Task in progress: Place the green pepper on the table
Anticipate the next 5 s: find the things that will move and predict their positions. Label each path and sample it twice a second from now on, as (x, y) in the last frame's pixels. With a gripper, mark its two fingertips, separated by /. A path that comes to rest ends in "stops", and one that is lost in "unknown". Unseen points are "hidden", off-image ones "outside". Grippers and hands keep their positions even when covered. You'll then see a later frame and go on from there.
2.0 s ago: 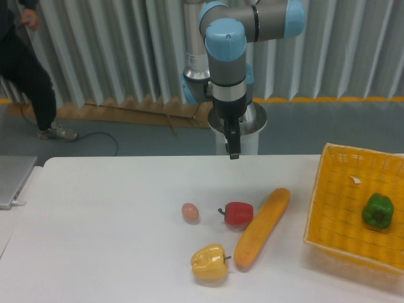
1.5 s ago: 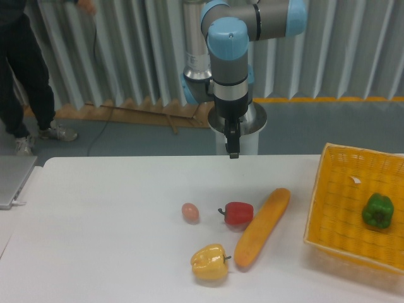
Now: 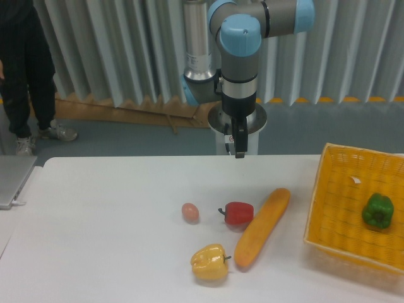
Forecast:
black two-finger gripper: (240, 157)/(240, 146) (240, 155)/(239, 144) (239, 153)/(239, 142) (239, 151)/(238, 140) (238, 145)/(236, 133) (241, 147)/(238, 135) (246, 149)/(241, 137) (250, 149)/(245, 137) (254, 149)/(248, 136) stops

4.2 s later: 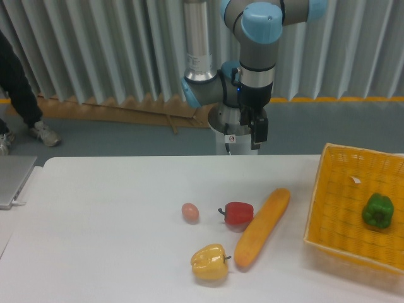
black two-finger gripper: (255, 149)/(249, 136) (256, 150)/(249, 137) (256, 151)/(249, 138) (258, 154)/(249, 140) (258, 155)/(248, 140) (263, 159)/(251, 142) (288, 167)/(266, 148) (341, 181)/(309, 163) (379, 194)/(341, 181) (389, 206)/(351, 194) (396, 214)/(359, 202)

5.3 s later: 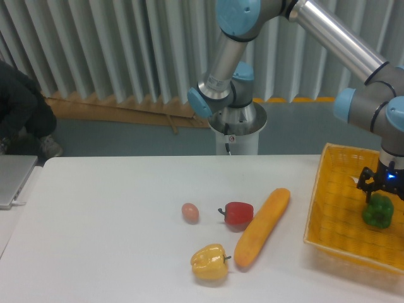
green bell pepper: (378, 211) (380, 212) (379, 211) (379, 211) (380, 211) (382, 211) (383, 213) (378, 214) (355, 210) (322, 200) (290, 186)
black two-finger gripper: (403, 214)/(368, 202) (403, 217)/(370, 206) (401, 220)/(367, 206) (401, 220)/(366, 206) (400, 220)/(364, 205) (402, 218)/(368, 204) (401, 220)/(370, 207) (393, 224)/(363, 210) (370, 221)/(342, 207) (334, 212)/(312, 196) (298, 199)/(284, 183)

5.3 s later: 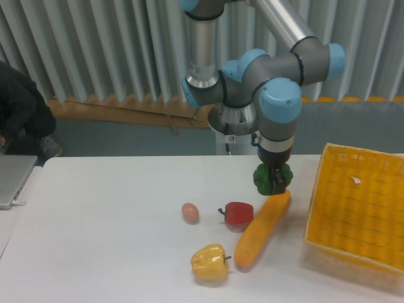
green bell pepper: (273, 178) (252, 177) (231, 175) (225, 191) (222, 214) (220, 222) (221, 224) (222, 228) (223, 232) stops
black two-finger gripper: (278, 193)/(269, 175) (253, 192)/(249, 175) (229, 192)/(229, 175) (222, 208)/(224, 191) (218, 231)/(222, 214) (217, 239)/(220, 222) (217, 241)/(220, 224) (217, 241)/(221, 225) (219, 241)/(221, 225) (225, 237)/(223, 222) (227, 222)/(223, 207)

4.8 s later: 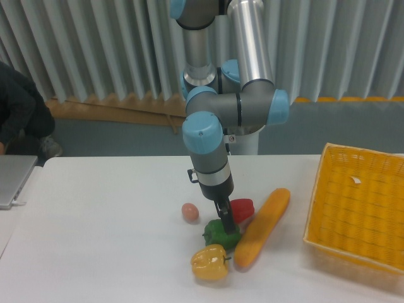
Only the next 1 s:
black two-finger gripper: (230, 232)/(225, 217) (218, 199)/(215, 186) (206, 178)/(205, 165)

